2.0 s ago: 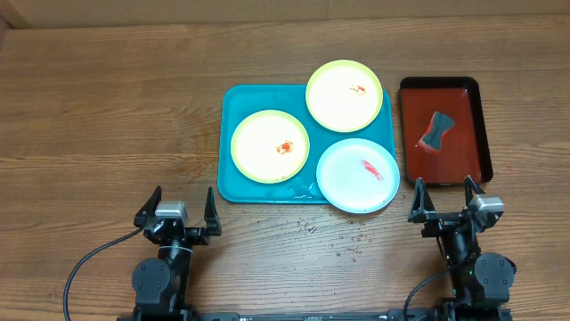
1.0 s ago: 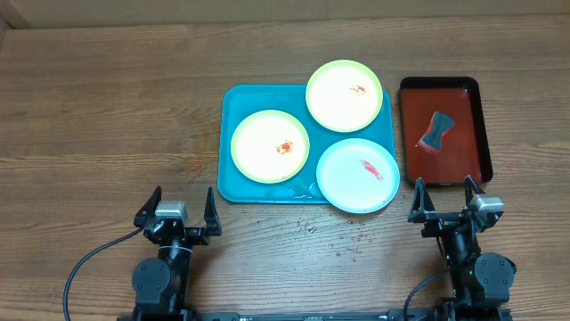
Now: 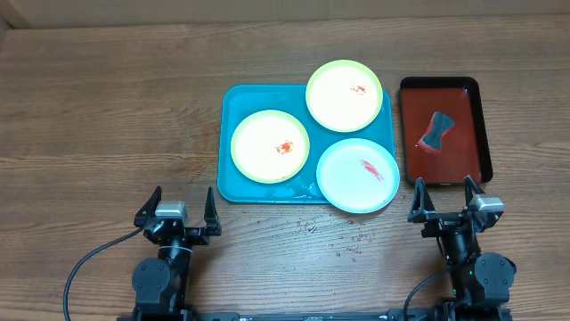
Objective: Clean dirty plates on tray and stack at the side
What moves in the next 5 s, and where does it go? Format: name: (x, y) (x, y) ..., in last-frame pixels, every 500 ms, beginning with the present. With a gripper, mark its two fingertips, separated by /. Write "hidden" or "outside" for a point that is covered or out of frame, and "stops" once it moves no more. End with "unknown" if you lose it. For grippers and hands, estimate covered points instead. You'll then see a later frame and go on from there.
yellow plate: (270, 146) (270, 146) (270, 146) (270, 146) (270, 146) (270, 146) (270, 146) (270, 146) (271, 145) (274, 137) (276, 136)
robot's left gripper: (162, 189)/(209, 189) (161, 189)/(209, 189) (161, 189)/(209, 189) (156, 188)/(204, 186) (163, 184)/(212, 187) (177, 138)/(225, 148) (195, 111)/(237, 113) (213, 140)/(231, 133) (224, 153)/(236, 149) (239, 146)/(240, 145) (240, 144)/(240, 144)
robot's right gripper: (418, 181)/(464, 179) (418, 181)/(464, 179) (418, 181)/(464, 179) (418, 181)/(464, 179) (416, 185)/(460, 183) (431, 169)/(480, 169) (409, 125)/(451, 134) (430, 126)/(464, 145) (432, 132)/(467, 152) (436, 135)/(469, 154) (436, 121)/(456, 133)

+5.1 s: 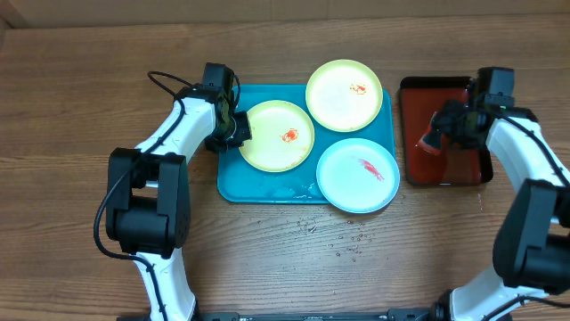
yellow plate: (276, 136) (277, 133) (279, 135) (281, 141) (274, 146) (273, 145) (276, 144) (276, 144) (278, 144) (279, 142) (278, 147)
red sponge with dark scouring pad: (436, 133) (434, 137) (413, 132) (342, 114) (296, 143) (288, 148) (292, 141) (285, 139) (283, 150) (288, 132) (277, 141)
robot's right gripper: (433, 121)/(452, 131) (431, 135)/(436, 137) (434, 127)/(434, 127) (322, 116)/(322, 116) (297, 148)/(297, 148) (272, 160)/(272, 160) (305, 137)/(305, 137) (281, 136)/(281, 136) (286, 166)/(286, 166) (304, 120)/(304, 120) (273, 148)/(273, 148)

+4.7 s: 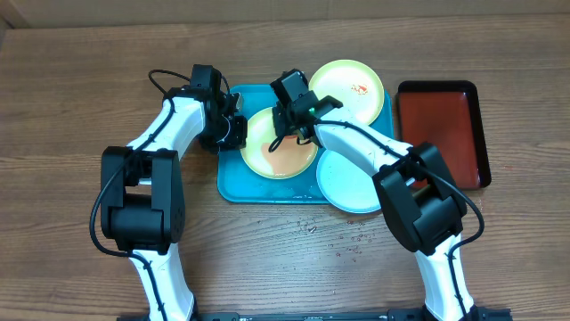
yellow plate: (279, 143) (278, 150) (279, 148) (280, 147) (280, 144) (266, 119) (258, 123) (243, 99) (243, 96) (243, 93) (251, 109)
red sponge with dark scouring pad: (288, 123) (272, 151) (293, 144) (301, 141) (305, 136) (346, 101) (379, 101) (387, 102) stops
robot's left gripper: (244, 145)/(244, 145) (243, 145)/(244, 145) (243, 145)/(243, 145) (238, 154)/(250, 149) (246, 148)/(246, 148) (228, 118)/(228, 118) (227, 112)/(227, 112) (218, 96)/(219, 96) (225, 87)/(225, 87) (225, 87)/(225, 87) (227, 104)/(227, 104)
robot's right gripper: (290, 121)/(290, 121) (269, 156)/(269, 156) (299, 144)/(299, 144) (305, 143)/(305, 143) (305, 144)/(305, 144) (351, 104)/(351, 104) (388, 104)/(388, 104) stops

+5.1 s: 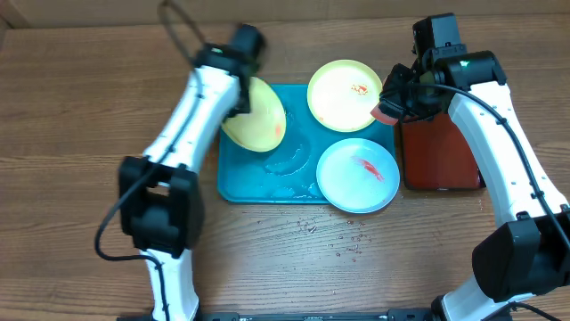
yellow plate: (252, 114) (191, 111) (184, 125) (181, 130) stops
yellow plate: (346, 95) (346, 95) (346, 95) (346, 95) (346, 95) (348, 95) (344, 100) (285, 128) (282, 132) (286, 128) (290, 123)
light blue plate: (358, 176) (358, 176) (358, 176) (358, 176) (358, 176) (358, 176) (357, 188) stops
red sponge with dark scouring pad: (387, 102) (387, 102) (387, 100) (387, 98) (387, 99) (387, 100) (387, 103) (381, 99) (337, 111) (316, 121) (309, 124)
robot's left gripper: (219, 109)/(219, 109) (156, 128)/(156, 128) (150, 151)/(151, 150) (152, 105)/(182, 94) (301, 101)/(331, 100) (310, 106)/(320, 106) (309, 101)/(309, 101) (252, 121)/(252, 121) (241, 136)/(258, 134) (252, 134)/(253, 134) (255, 130)/(256, 130)
robot's right gripper: (389, 104)/(389, 104) (389, 102)/(389, 102) (388, 101)/(389, 101) (388, 99)/(388, 99) (388, 100)/(388, 100) (388, 101)/(389, 101) (389, 105)/(389, 105) (381, 102)/(381, 102) (337, 113)/(337, 113) (317, 122)/(317, 122) (307, 130)/(307, 130)

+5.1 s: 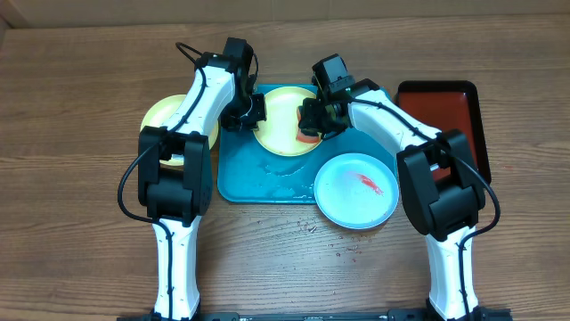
yellow plate: (290, 121) (292, 128) (297, 130) (290, 136) (294, 134) (293, 137) (292, 140) stops
red sponge with dark scouring pad: (308, 124) (299, 130) (317, 124) (305, 136) (275, 142) (292, 143) (309, 144) (309, 144) (302, 143) stops
robot's right gripper: (309, 126)/(309, 126) (294, 138)/(294, 138) (318, 128)/(318, 128) (302, 143)/(302, 143) (272, 145)/(272, 145) (320, 123)/(320, 123) (321, 147)/(321, 147) (302, 147)/(302, 147) stops

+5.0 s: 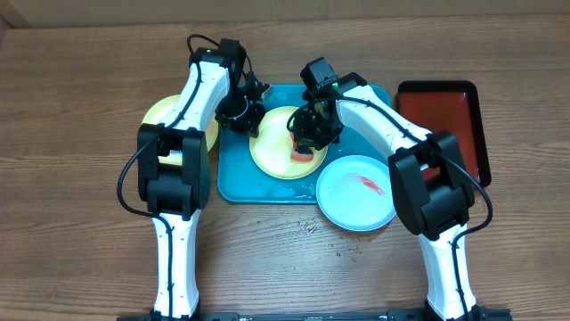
yellow plate: (289, 143) (288, 133) (287, 127) (280, 119) (271, 112) (262, 103) (248, 90) (233, 77) (242, 78) (231, 99) (189, 106)
red sponge with dark scouring pad: (302, 143) (302, 140) (308, 118) (313, 106) (317, 97) (325, 90) (344, 90) (363, 89) stops
robot's left gripper: (256, 135)/(257, 135) (253, 131)/(253, 130) (252, 130)/(252, 130) (252, 128)/(252, 128) (253, 125)/(253, 125) (218, 100)/(218, 100) (208, 95)/(209, 95) (215, 80)/(215, 80) (221, 81)/(221, 81) (195, 94)/(195, 94) (137, 135)/(137, 135)
robot's right gripper: (301, 147)/(301, 147) (301, 143)/(301, 143) (311, 118)/(311, 118) (307, 133)/(307, 133) (285, 139)/(285, 139) (324, 96)/(325, 96) (363, 91)/(363, 91) stops

